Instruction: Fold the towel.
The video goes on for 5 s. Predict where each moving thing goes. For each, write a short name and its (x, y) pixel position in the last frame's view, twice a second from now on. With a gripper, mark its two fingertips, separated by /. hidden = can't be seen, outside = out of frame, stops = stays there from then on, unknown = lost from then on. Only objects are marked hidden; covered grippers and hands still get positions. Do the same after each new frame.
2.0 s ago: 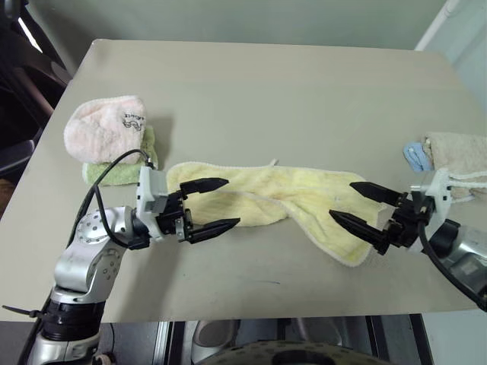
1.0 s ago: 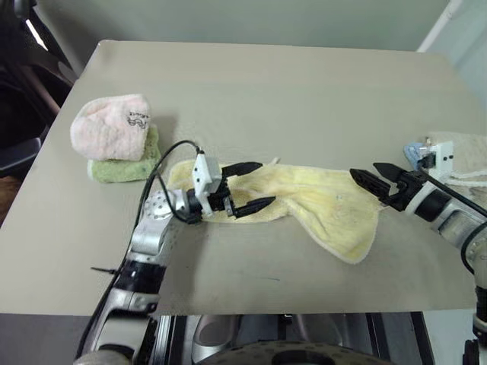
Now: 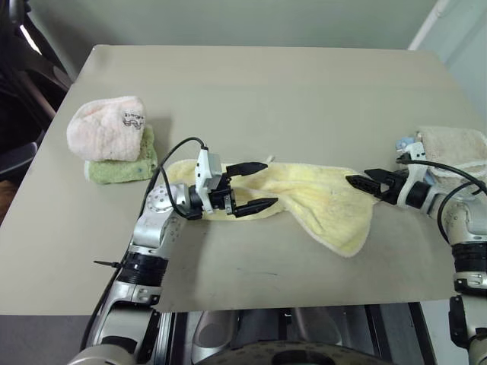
yellow towel: (282, 197) (282, 197) (283, 196) (288, 196) (297, 194) (307, 192) (335, 179) (335, 174) (339, 163) (348, 151) (350, 152)
left gripper: (269, 166)/(279, 199) (267, 162)/(279, 196) (268, 160)/(280, 194) (255, 156)/(268, 186) (221, 149)/(236, 171) (196, 144)/(212, 159) (205, 160)/(215, 174) (212, 152)/(224, 163) (213, 157)/(224, 172) (215, 160)/(226, 176) (221, 173)/(226, 179)
right gripper: (364, 171)/(345, 177) (355, 174)/(337, 182) (352, 174)/(340, 178) (355, 171)/(350, 173) (372, 162)/(367, 164) (388, 153)/(384, 155) (421, 129)/(415, 132) (419, 120)/(413, 124) (423, 104)/(418, 107) (435, 87)/(429, 90) (435, 87)/(430, 90)

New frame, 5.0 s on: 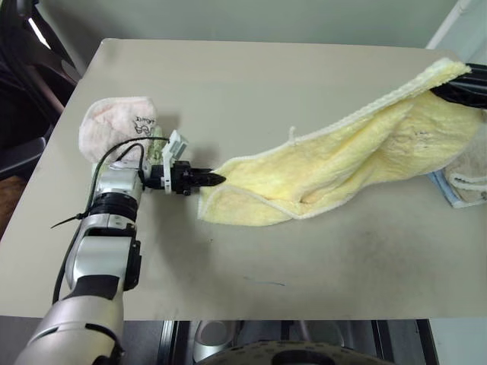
yellow towel: (350, 152) (348, 151) (330, 114) (313, 77) (296, 83) (284, 168) (275, 195) (280, 209) (280, 204) (289, 198) (290, 198)
left gripper: (221, 173)/(226, 179) (221, 167)/(223, 170) (207, 109)/(209, 111) (193, 50)/(195, 53) (182, 48)/(184, 51) (181, 130)/(183, 132) (169, 190)/(171, 192) (169, 218)/(171, 221) (173, 195)/(176, 197) (188, 176)/(190, 178) (190, 165)/(196, 172)
right gripper: (435, 87)/(430, 90) (432, 92)/(427, 95) (430, 63)/(425, 66) (427, 35)/(424, 37) (415, 51)/(412, 53) (392, 158)/(387, 160) (386, 206)/(381, 208) (393, 233)/(389, 236) (387, 207)/(382, 209) (391, 189)/(387, 192) (388, 195)/(380, 198)

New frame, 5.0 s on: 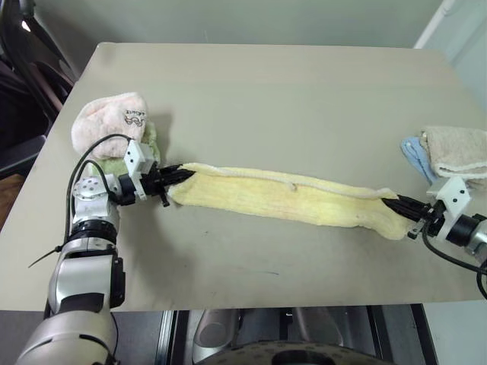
yellow towel: (290, 198) (288, 197) (290, 198) (292, 198) (292, 198) (294, 198) (295, 200) (294, 198) (297, 201) (320, 211) (310, 209)
left gripper: (190, 165)/(196, 172) (191, 144)/(205, 170) (227, 118)/(243, 149) (269, 148)/(279, 182) (276, 157)/(285, 192) (273, 158)/(284, 192) (270, 159)/(281, 192) (269, 157)/(281, 191) (268, 157)/(280, 191) stops
right gripper: (388, 195)/(380, 198) (396, 175)/(373, 197) (388, 179)/(381, 184) (350, 208)/(348, 224) (368, 222)/(367, 243) (388, 203)/(386, 231) (394, 207)/(390, 234) (390, 210)/(385, 230) (393, 214)/(394, 224) (429, 227)/(431, 232) (394, 219)/(395, 223)

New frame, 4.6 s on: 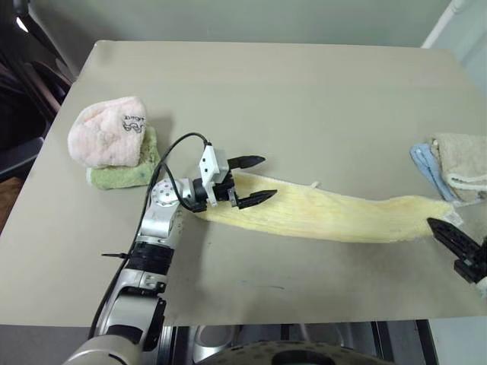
yellow towel: (320, 211) (307, 209) (295, 208) (287, 207) (286, 208) (284, 207) (281, 207) (279, 207) (276, 206) stops
left gripper: (266, 159)/(278, 190) (265, 157)/(277, 189) (264, 155)/(277, 187) (265, 155)/(276, 185) (269, 160)/(275, 179) (289, 189)/(293, 200) (310, 218)/(311, 222) (286, 213)/(290, 217) (243, 197)/(251, 205) (201, 180)/(213, 192) (184, 190)/(184, 195)
right gripper: (427, 218)/(429, 223) (385, 219)/(387, 223) (344, 220)/(345, 223) (319, 218)/(315, 222) (340, 198)/(322, 210) (339, 197)/(329, 205) (339, 196)/(336, 199) (330, 194)/(325, 201) (317, 188)/(307, 203) (303, 183)/(288, 205) (298, 182)/(282, 211)

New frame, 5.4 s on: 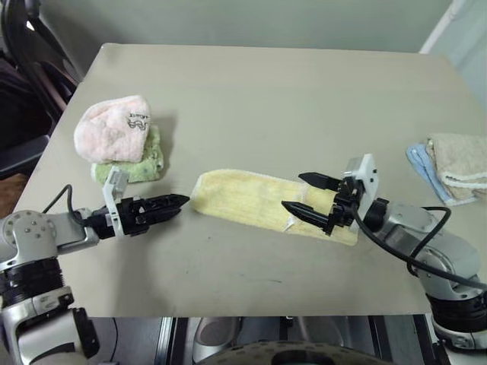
yellow towel: (275, 205) (276, 205) (275, 205) (275, 204) (278, 202) (297, 203) (316, 207) (325, 210) (333, 211) stops
left gripper: (190, 198)/(181, 210) (219, 187)/(207, 207) (216, 186)/(204, 204) (212, 185)/(203, 197) (216, 177)/(211, 181) (266, 178)/(264, 180) (329, 200)/(326, 202) (353, 216)/(351, 218) (369, 223)/(365, 222) (363, 200)/(360, 204) (345, 154)/(351, 179)
right gripper: (298, 176)/(281, 202) (305, 167)/(285, 190) (307, 167)/(286, 189) (309, 168)/(288, 189) (312, 173)/(291, 196) (344, 176)/(320, 198) (385, 182)/(355, 202) (406, 188)/(372, 205) (412, 187)/(377, 203) (404, 181)/(370, 198) (389, 172)/(358, 190)

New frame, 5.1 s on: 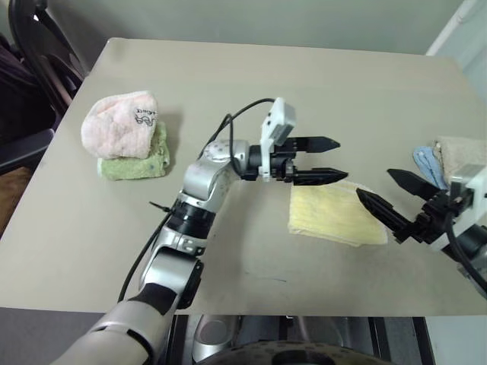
yellow towel: (336, 211) (335, 211) (334, 211) (333, 211) (334, 212) (331, 211) (325, 209) (320, 207) (317, 205) (322, 194) (340, 152)
left gripper: (341, 144)/(349, 174) (329, 175)/(333, 189) (322, 208)/(324, 212) (321, 213)/(323, 215) (312, 193)/(314, 195) (305, 188)/(307, 190) (299, 194)/(300, 197) (293, 201)/(294, 203) stops
right gripper: (387, 170)/(356, 189) (358, 182)/(344, 192) (337, 190)/(334, 194) (333, 192)/(331, 194) (367, 192)/(356, 196) (377, 192)/(367, 197) (355, 200)/(354, 207) (332, 208)/(340, 216) (325, 207)/(333, 214) (329, 198)/(333, 201) (348, 151)/(351, 154)

